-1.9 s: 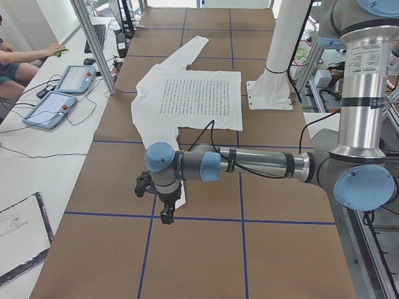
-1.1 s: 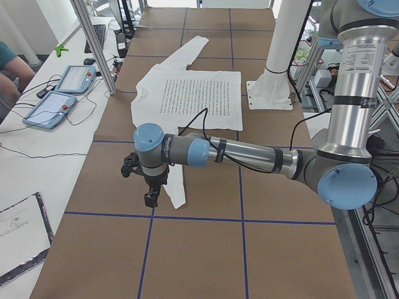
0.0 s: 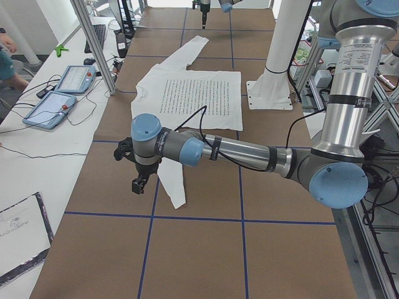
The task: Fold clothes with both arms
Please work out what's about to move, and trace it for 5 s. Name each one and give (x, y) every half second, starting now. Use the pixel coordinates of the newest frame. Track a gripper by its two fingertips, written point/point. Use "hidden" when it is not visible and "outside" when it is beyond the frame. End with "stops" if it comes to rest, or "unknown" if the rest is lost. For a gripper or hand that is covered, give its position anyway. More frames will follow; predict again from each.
robot's left gripper: (141, 191)/(154, 173) (141, 191)/(154, 173) (141, 190)/(154, 172) (140, 190)/(153, 173) (139, 191)/(153, 173) (139, 191)/(152, 173) (139, 192)/(152, 174) (139, 192)/(152, 175) (139, 193)/(152, 176) (138, 198)/(151, 180) (137, 200)/(149, 181)
robot's right gripper: (204, 29)/(205, 23) (206, 38)/(206, 33) (205, 40)/(205, 35) (204, 41)/(204, 37) (203, 41)/(203, 39) (202, 39)/(202, 39) (199, 34)/(199, 34) (187, 31)/(187, 31) (187, 40)/(187, 40) (193, 58)/(193, 58) (186, 69)/(186, 69)

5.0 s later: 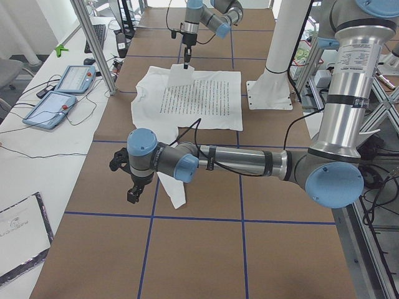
robot's left gripper: (137, 200)/(149, 181) (134, 200)/(146, 182) (131, 201)/(144, 183) (131, 201)/(144, 183) (131, 201)/(144, 183) (130, 201)/(143, 183) (127, 200)/(140, 182) (126, 199)/(138, 180) (125, 200)/(138, 182) (137, 193)/(146, 176) (158, 203)/(162, 184)
robot's right gripper: (186, 69)/(186, 69) (178, 63)/(178, 63) (178, 58)/(178, 58) (178, 67)/(178, 67) (188, 89)/(188, 89) (190, 102)/(190, 102) (191, 109)/(190, 105) (190, 110)/(189, 103) (185, 114)/(185, 106) (180, 109)/(181, 100) (178, 84)/(180, 75)

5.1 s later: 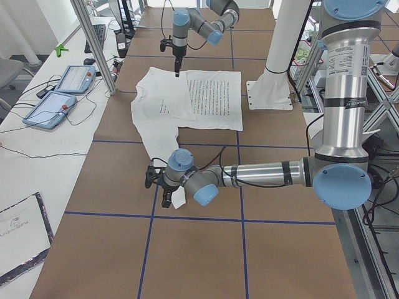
white long-sleeve printed shirt: (181, 110) (181, 110) (181, 110) (181, 110) (181, 110) (181, 109) (181, 108) (181, 106) (182, 103) (184, 100) (185, 99)
robot's left gripper: (164, 203)/(167, 185) (179, 204)/(177, 188) (184, 207)/(182, 193) (185, 206)/(183, 194) (183, 202)/(181, 195) (180, 184)/(180, 183) (167, 151)/(167, 150) (147, 117)/(147, 117) (143, 90)/(143, 90) (161, 68)/(161, 68) (178, 61)/(178, 60)
robot's right gripper: (178, 76)/(180, 68) (182, 58)/(183, 51) (182, 57)/(183, 49) (182, 57)/(183, 49) (182, 57)/(183, 49) (184, 56)/(185, 48) (184, 46)/(184, 39) (182, 38)/(183, 31) (184, 29)/(184, 22) (186, 26)/(186, 20) (187, 27)/(186, 20)

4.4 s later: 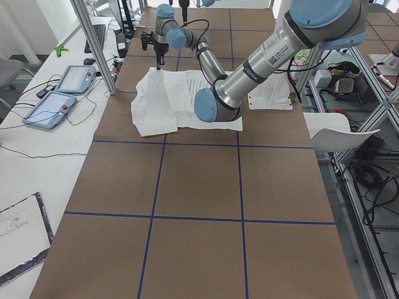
robot's left gripper: (158, 70)/(158, 70) (176, 61)/(176, 61) (187, 58)/(187, 58) (191, 57)/(191, 57) (191, 63)/(191, 62) (192, 65)/(192, 64) (194, 67)/(192, 58) (199, 74)/(198, 63) (204, 84)/(204, 72) (206, 93)/(208, 80) (207, 95)/(208, 82)
robot's right gripper: (186, 26)/(186, 20) (187, 27)/(186, 20) (186, 28)/(186, 21) (186, 29)/(186, 22) (186, 29)/(186, 23) (186, 30)/(186, 23) (186, 30)/(186, 23) (190, 31)/(190, 24) (200, 41)/(200, 34) (215, 60)/(217, 54) (232, 71)/(234, 64)

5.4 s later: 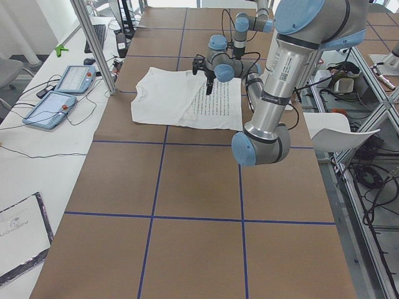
robot's left gripper: (208, 95)/(209, 82) (208, 94)/(209, 81) (207, 94)/(209, 82) (207, 94)/(209, 81) (207, 94)/(209, 82) (207, 95)/(209, 83) (212, 110)/(212, 98) (230, 125)/(228, 114) (241, 128)/(237, 118) (241, 130)/(238, 121) (241, 131)/(239, 123)

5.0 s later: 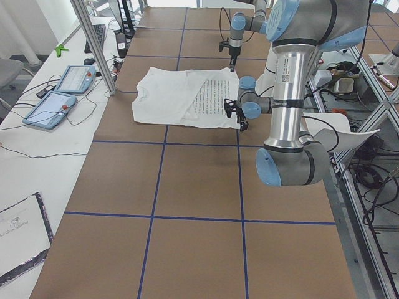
white long-sleeve printed shirt: (187, 98) (187, 98) (187, 98) (188, 97) (188, 96) (191, 96) (196, 96) (201, 96) (198, 97) (192, 98) (188, 99)
robot's left gripper: (241, 131)/(239, 123) (241, 130)/(239, 125) (241, 127)/(239, 124) (240, 124)/(240, 123) (242, 116)/(242, 115) (247, 108)/(247, 107) (255, 103)/(255, 103) (259, 102)/(259, 102) (251, 98)/(251, 98) (232, 96)/(232, 95) (216, 95)/(216, 95)
robot's right gripper: (232, 72)/(232, 72) (232, 72)/(232, 72) (231, 72)/(232, 72) (230, 71)/(230, 71) (228, 67)/(228, 67) (234, 61)/(234, 61) (243, 56)/(243, 56) (245, 54)/(245, 54) (233, 58)/(234, 58) (220, 53)/(221, 53) (209, 50)/(209, 49)

